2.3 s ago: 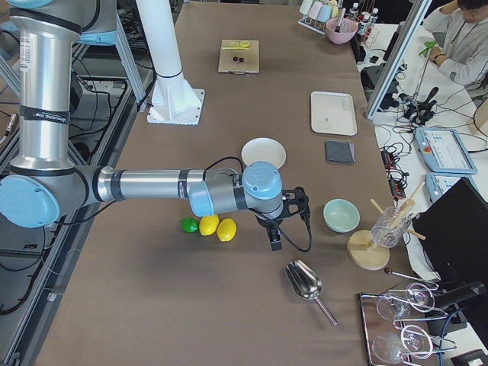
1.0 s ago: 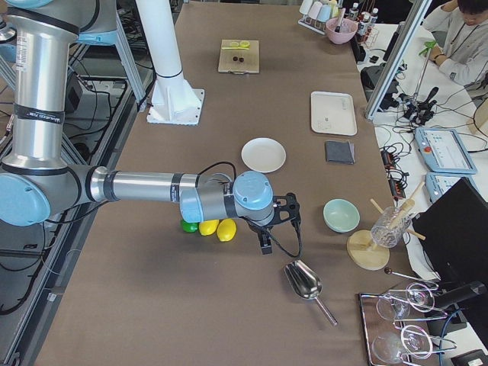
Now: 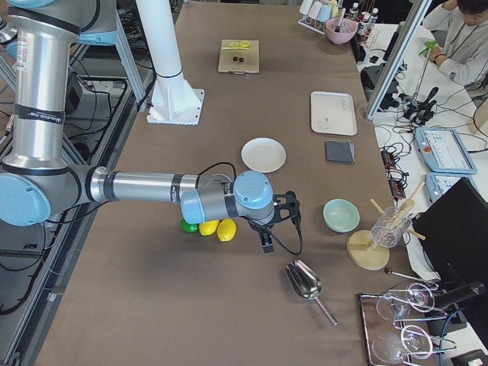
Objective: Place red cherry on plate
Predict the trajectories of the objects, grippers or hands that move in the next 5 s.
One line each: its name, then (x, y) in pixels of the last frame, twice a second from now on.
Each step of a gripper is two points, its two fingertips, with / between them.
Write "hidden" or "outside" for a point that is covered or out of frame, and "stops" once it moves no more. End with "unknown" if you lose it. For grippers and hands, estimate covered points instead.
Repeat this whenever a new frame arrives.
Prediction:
round white plate: (264, 155) (264, 155) (264, 155) (264, 155) (264, 155) (264, 155) (264, 155) (264, 155) (267, 141) (266, 129) (260, 119)
robot's left gripper: outside outside outside outside outside outside outside outside outside (269, 1)/(268, 5) (254, 28)/(253, 34)
robot's right gripper: (263, 218)/(269, 244) (262, 217)/(269, 243) (260, 216)/(268, 241) (273, 199)/(279, 222) (275, 175)/(279, 193) (271, 169)/(273, 184) (268, 168)/(269, 180) (266, 172)/(267, 175) (269, 163)/(269, 164) (268, 135)/(268, 135) (259, 122)/(259, 122)

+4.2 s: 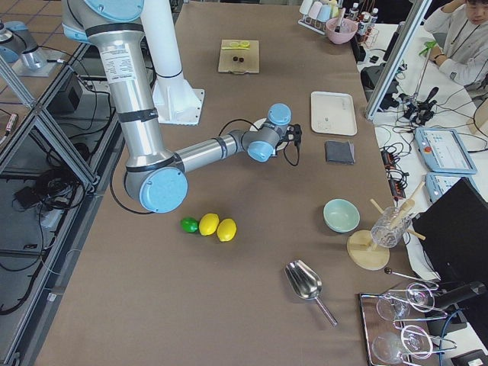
round white plate: (269, 134) (264, 125) (258, 115) (252, 105) stops
pair of dark red cherries: (238, 59) (238, 59) (238, 59) (238, 59) (238, 59) (238, 59) (237, 59) (240, 60) (243, 62) (245, 79) (247, 91)
robot's left gripper: outside (262, 12)/(261, 17) (250, 39)/(248, 45) (248, 54)/(246, 60) (246, 56)/(244, 62) (242, 58)/(240, 63) (238, 59)/(237, 61) (238, 58)/(238, 59) (244, 61)/(244, 61) (248, 80)/(248, 80) (249, 100)/(249, 100)
robot's right gripper: (271, 150)/(271, 151) (263, 128)/(263, 128) (256, 119)/(256, 120) (252, 118)/(252, 119) (252, 115)/(252, 119) (252, 108)/(251, 123) (252, 107)/(251, 122) (251, 107)/(250, 123) (255, 113)/(254, 129) (264, 132)/(265, 149) (259, 144)/(262, 163)

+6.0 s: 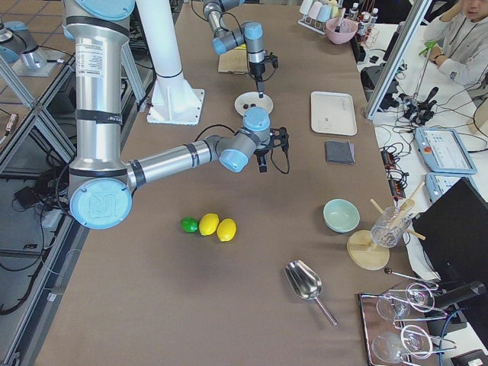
robot's left gripper: (262, 84)/(264, 92) (276, 44)/(274, 53) (290, 2)/(285, 11) outside outside stops
robot's right gripper: (261, 149)/(264, 169) (258, 155)/(261, 175) (267, 176)/(272, 198) (269, 193)/(275, 217) (270, 197)/(277, 221) stops

